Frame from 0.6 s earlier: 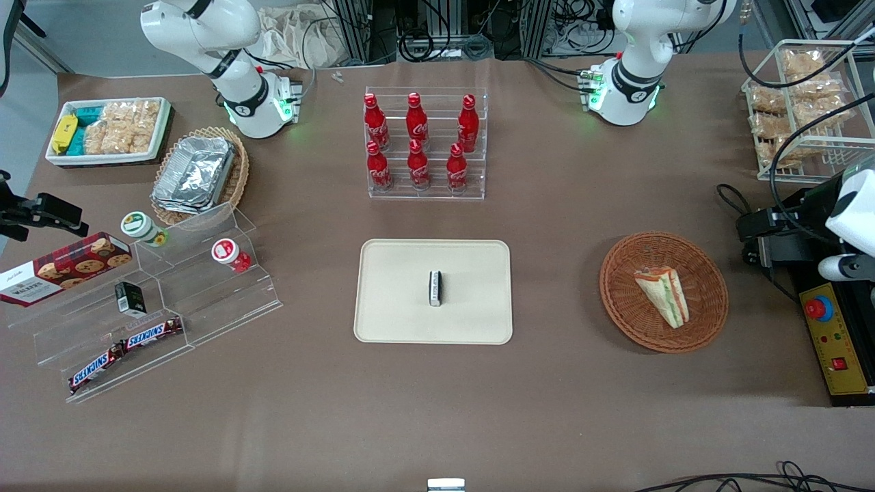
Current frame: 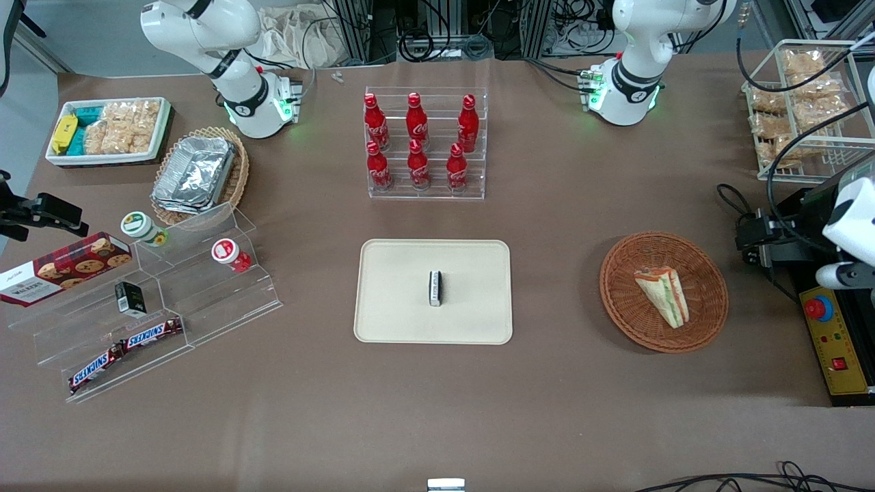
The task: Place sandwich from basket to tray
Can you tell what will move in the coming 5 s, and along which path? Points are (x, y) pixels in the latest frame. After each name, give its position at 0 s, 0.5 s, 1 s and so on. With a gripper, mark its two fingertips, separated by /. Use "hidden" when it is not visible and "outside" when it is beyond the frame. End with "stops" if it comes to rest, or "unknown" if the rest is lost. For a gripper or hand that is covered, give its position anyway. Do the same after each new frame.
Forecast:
wrapped triangular sandwich: (663, 295) (663, 295) (663, 295) (663, 295) (663, 295) (663, 295) (667, 293) (684, 270) (584, 275) (534, 283) (496, 292)
gripper: (739, 254)/(795, 251) (734, 259)/(788, 256) (721, 252)/(773, 248) (676, 297)/(712, 281) (655, 300)/(684, 282) (649, 302)/(673, 286) (658, 294)/(669, 287) (677, 264)/(690, 257) (577, 260)/(588, 259) (482, 292)/(489, 292) (477, 292)/(483, 292)

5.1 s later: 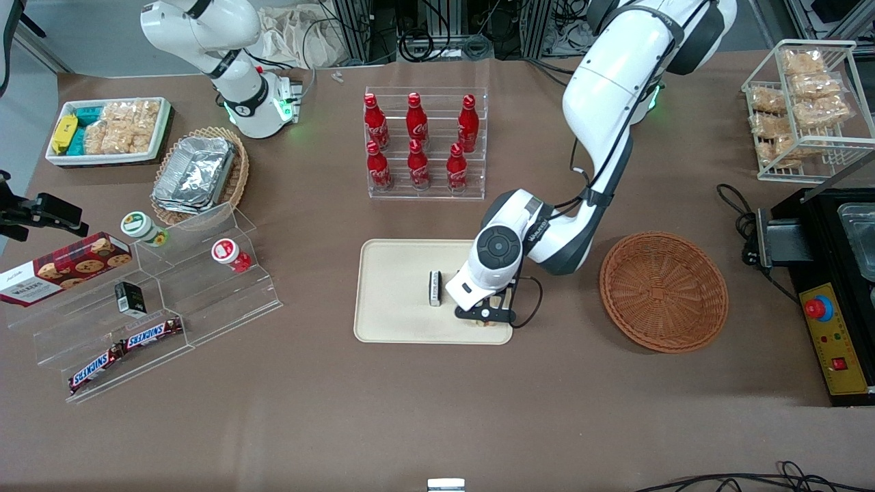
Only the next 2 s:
gripper: (479, 290)/(486, 290) (469, 287)/(500, 289) (480, 286)/(522, 288) (571, 271)/(621, 272) (685, 262)/(741, 262)

